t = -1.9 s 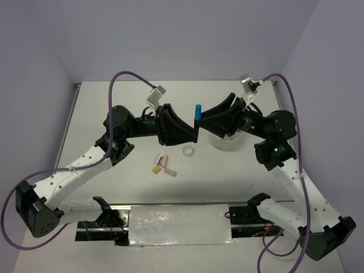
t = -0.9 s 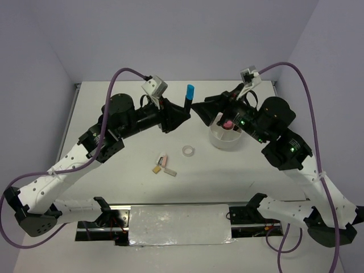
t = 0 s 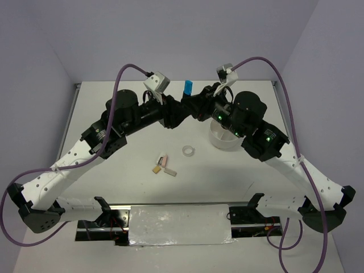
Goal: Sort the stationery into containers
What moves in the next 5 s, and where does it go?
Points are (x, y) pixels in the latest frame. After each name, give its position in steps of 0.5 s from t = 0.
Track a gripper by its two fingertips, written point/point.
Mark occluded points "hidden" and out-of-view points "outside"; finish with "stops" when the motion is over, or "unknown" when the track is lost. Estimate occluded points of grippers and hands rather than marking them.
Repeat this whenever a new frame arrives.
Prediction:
black highlighter with blue tip: (185, 103) (190, 112) (193, 119) (193, 119) (192, 120) (192, 123) (193, 126) (196, 125) (198, 122) (194, 115) (193, 104)
blue highlighter cap: (188, 88) (192, 96) (195, 103) (194, 103) (194, 104) (194, 108) (196, 111) (199, 109) (202, 108) (203, 115) (192, 136)
robot's left gripper: (183, 104)/(192, 112) (177, 107)/(188, 124) (189, 116)/(191, 132) (194, 121)/(194, 124) (193, 119)/(194, 122) (193, 125)/(193, 128) (193, 127)/(193, 130) (196, 126)/(196, 129) (200, 123)/(200, 126) (196, 119)/(196, 122) (196, 94)/(195, 98)
robot's right gripper: (182, 99)/(185, 97) (191, 103)/(193, 101) (192, 117)/(191, 114) (190, 117)/(189, 114) (190, 120)/(190, 101) (195, 108)/(198, 86) (190, 104)/(191, 95) (191, 108)/(191, 105) (194, 105)/(194, 102) (197, 107)/(198, 104) (184, 132)/(183, 130)

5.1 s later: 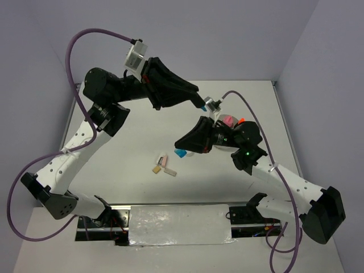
black highlighter with blue tip: (195, 98) (186, 97) (173, 103) (155, 116) (147, 128) (145, 134) (142, 137) (132, 138) (131, 139) stops
blue highlighter cap: (180, 152) (195, 137) (197, 129) (193, 146) (189, 164) (187, 166) (188, 168) (188, 168) (186, 168) stops
robot's left gripper: (197, 89)/(197, 93) (186, 87)/(187, 90) (171, 93)/(172, 95) (152, 107)/(155, 107) (145, 120)/(147, 120) (144, 125)/(146, 126) (140, 128)/(142, 128) (129, 130)/(132, 130) (126, 131)/(128, 131) stops
robot's right gripper: (176, 144)/(176, 142) (191, 128)/(191, 127) (192, 123)/(193, 121) (185, 148)/(187, 147) (183, 161)/(185, 160) (179, 162)/(184, 159) (186, 148)/(204, 150) (190, 160)/(201, 165) (182, 163)/(192, 168) (181, 165)/(190, 171) (180, 167)/(188, 174)

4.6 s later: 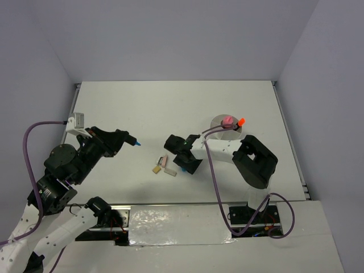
black highlighter with blue tip: (130, 139) (130, 140) (132, 140) (132, 140) (133, 140) (131, 141) (131, 140) (143, 126) (151, 123) (135, 129) (137, 130)
blue highlighter cap: (185, 168) (185, 168) (185, 168) (185, 168) (185, 168) (185, 169) (190, 161) (190, 131) (196, 135) (197, 166) (195, 166)
robot's left gripper: (125, 131)/(128, 131) (125, 132)/(128, 131) (128, 132)/(130, 132) (128, 132)/(131, 132) (128, 132)/(131, 132) (127, 133)/(129, 133) (127, 131)/(130, 131) (143, 113)/(145, 113) (149, 115)/(150, 114) (129, 122)/(131, 121) (128, 126)/(129, 126)
robot's right gripper: (180, 165)/(190, 171) (181, 166)/(189, 173) (184, 163)/(192, 170) (183, 162)/(192, 171) (183, 165)/(190, 173) (184, 168)/(188, 172) (189, 159)/(193, 163) (191, 131)/(194, 135) (194, 132)/(198, 135) (195, 167)/(200, 167) (186, 166)/(203, 163)

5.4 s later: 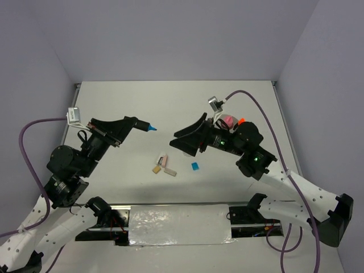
black highlighter with blue tip: (142, 125) (146, 124) (151, 124) (168, 124) (182, 129) (183, 144) (183, 158) (184, 160) (185, 162) (181, 160) (168, 149)
robot's left gripper: (136, 117)/(137, 117) (144, 114)/(144, 114) (145, 115)/(145, 115) (146, 115)/(148, 115) (161, 123)/(168, 139) (177, 154)/(177, 167) (185, 170)/(183, 180) (184, 169)/(183, 178) (185, 170)/(185, 172) (181, 160)/(182, 163) (164, 156)/(166, 158)
robot's right gripper: (169, 140)/(173, 133) (157, 126)/(159, 121) (149, 122)/(150, 121) (151, 121)/(152, 121) (187, 132)/(188, 130) (190, 158)/(190, 156) (184, 157)/(184, 154) (185, 159)/(185, 156) (186, 160)/(186, 158) (195, 145)/(203, 136) (197, 135)/(213, 138)

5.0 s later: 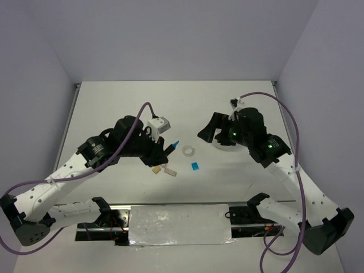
black highlighter with blue tip: (169, 150) (153, 142) (154, 145) (154, 145) (163, 134) (175, 125) (182, 125) (184, 126) (183, 126) (182, 124) (180, 123)
blue highlighter cap: (195, 166) (195, 166) (195, 166) (194, 164) (196, 133) (196, 106) (192, 107) (188, 107) (186, 110) (184, 114) (183, 114)
robot's left gripper: (166, 158)/(168, 160) (152, 154)/(154, 155) (154, 156)/(156, 157) (155, 156)/(157, 157) (162, 139)/(164, 140) (179, 134)/(181, 135) (185, 135)/(187, 136) (187, 135)/(188, 136) (186, 135)/(188, 135) (184, 133)/(186, 133) (183, 131)/(185, 132)
robot's right gripper: (199, 134)/(214, 136) (193, 158)/(207, 156) (190, 164)/(200, 162) (191, 165)/(196, 164) (195, 115)/(200, 117) (194, 103)/(199, 106) (191, 103)/(196, 105) (187, 102)/(192, 104) (185, 105)/(190, 107) (184, 109)/(189, 111) (181, 109)/(186, 110)

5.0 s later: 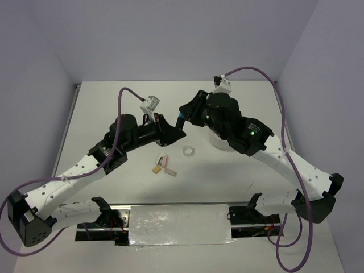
black highlighter with blue tip: (180, 123) (177, 125) (175, 126) (173, 127) (171, 129) (168, 133) (168, 135) (168, 135) (167, 136) (162, 137) (159, 141)
blue highlighter cap: (183, 114) (180, 115) (178, 116) (177, 117) (173, 119) (171, 124) (170, 125) (171, 126) (169, 126) (165, 127) (161, 131)
robot's left gripper: (183, 131)/(185, 132) (180, 131)/(182, 132) (178, 130)/(180, 131) (175, 133)/(177, 135) (172, 135)/(174, 136) (170, 141)/(171, 142) (167, 144)/(169, 146) (170, 142)/(172, 144) (170, 142)/(171, 143) (163, 145)/(165, 146) (163, 146)/(165, 147)
robot's right gripper: (181, 109)/(186, 110) (179, 110)/(183, 111) (176, 109)/(180, 111) (175, 113)/(180, 115) (170, 116)/(175, 118) (168, 122)/(173, 123) (165, 127)/(170, 128) (169, 124)/(174, 125) (167, 125)/(172, 125) (160, 129)/(165, 129) (160, 129)/(165, 129)

